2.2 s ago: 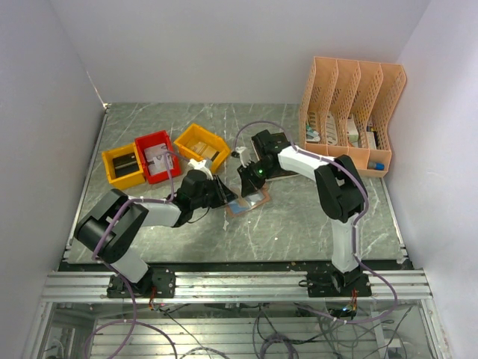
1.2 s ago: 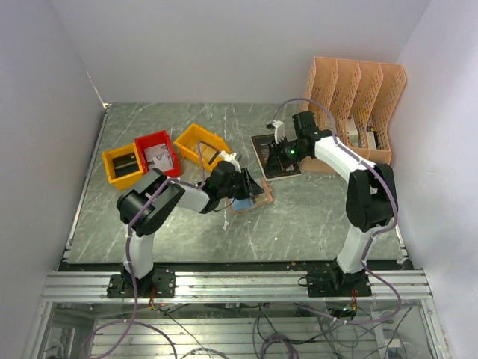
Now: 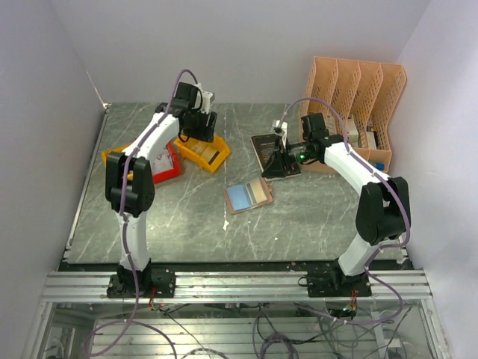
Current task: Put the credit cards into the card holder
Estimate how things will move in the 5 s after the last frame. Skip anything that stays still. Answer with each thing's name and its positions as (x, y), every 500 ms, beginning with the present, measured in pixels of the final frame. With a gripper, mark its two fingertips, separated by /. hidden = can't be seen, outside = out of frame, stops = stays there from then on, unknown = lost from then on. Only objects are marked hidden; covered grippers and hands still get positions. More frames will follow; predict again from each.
gold credit card with black stripe: (205, 153) (205, 153) (205, 153) (208, 155) (209, 155) (209, 156) (210, 154) (210, 153) (205, 147) (200, 142) (204, 148)
robot's left gripper: (199, 138)/(213, 141) (206, 145)/(217, 148) (206, 150)/(216, 153) (211, 152)/(217, 154) (218, 152)/(220, 152) (219, 157)/(221, 157) (220, 159)/(222, 159) (221, 161)/(221, 161) (211, 144)/(211, 144) (199, 135)/(199, 135) (195, 134)/(195, 134)

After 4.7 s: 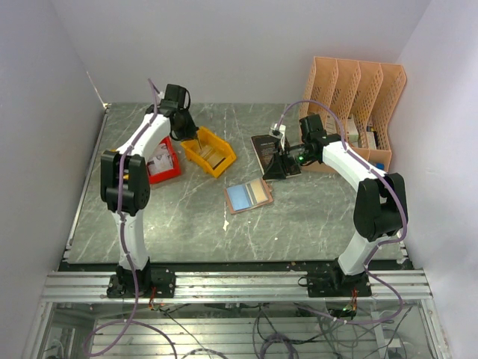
gold credit card with black stripe: (198, 141) (207, 151) (217, 162) (226, 173) (237, 175) (239, 174) (238, 177) (238, 181) (235, 191) (234, 197) (240, 199)
robot's left gripper: (198, 138)/(198, 138) (194, 133)/(194, 133) (205, 146)/(205, 146) (227, 169)/(227, 169) (241, 173)/(241, 173) (241, 172)/(244, 174) (235, 170)/(237, 172) (234, 175)/(234, 175) (228, 192)/(228, 192) (228, 191)/(228, 191) (235, 195)/(235, 195)
robot's right gripper: (263, 178)/(265, 172) (263, 178)/(264, 172) (260, 177)/(261, 171) (255, 182)/(254, 176) (246, 186)/(243, 182) (244, 185)/(244, 184) (243, 184)/(243, 184) (242, 190)/(241, 189) (255, 181)/(257, 175) (258, 189)/(261, 185) (263, 190)/(266, 186)

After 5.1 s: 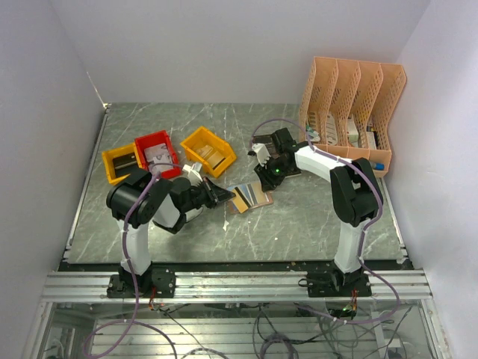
robot's left gripper: (235, 194)/(235, 194) (236, 190)/(236, 190) (235, 192)/(235, 192) (237, 191)/(237, 191) (238, 191)/(238, 191) (241, 191)/(241, 191) (242, 190)/(242, 190) (241, 189)/(241, 189) (244, 190)/(244, 190) stops

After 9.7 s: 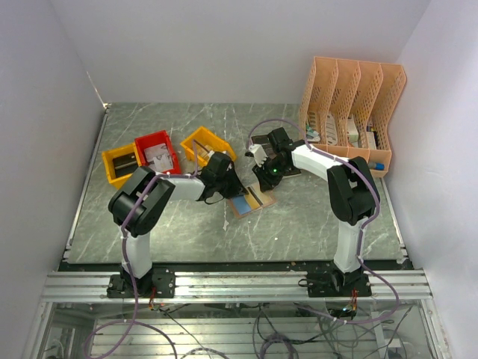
robot's right gripper: (261, 191)/(263, 188) (261, 191)/(263, 188) (259, 190)/(261, 186) (253, 209)/(252, 208) (243, 203)/(243, 201) (244, 200)/(244, 199) (248, 199)/(248, 198) (257, 192)/(257, 191) (258, 190)/(259, 183) (252, 194)/(257, 180) (255, 195)/(260, 182)

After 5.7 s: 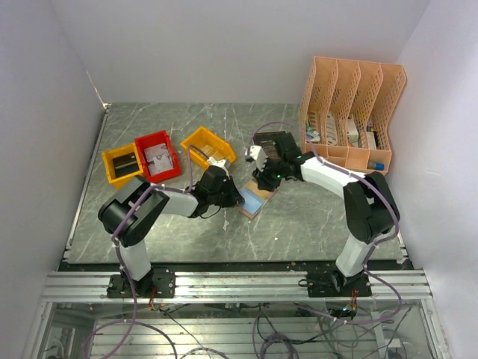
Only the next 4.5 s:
brown card holder with clear sleeves: (255, 198) (253, 198) (251, 198) (243, 201) stops
gold credit card with black stripe: (260, 190) (259, 190) (258, 190) (251, 195) stops
robot's left gripper: (243, 200)/(243, 200) (232, 191)/(232, 191) (204, 179)/(214, 178) (172, 169)/(189, 165) (153, 162)/(164, 158) (155, 164)/(166, 160) (154, 168)/(168, 163) (156, 166)/(166, 163) (160, 155)/(168, 152) (158, 162)/(166, 159)
robot's right gripper: (259, 188)/(261, 181) (273, 182)/(274, 181) (272, 186)/(273, 185) (265, 197)/(265, 197) (266, 189)/(266, 187) stops

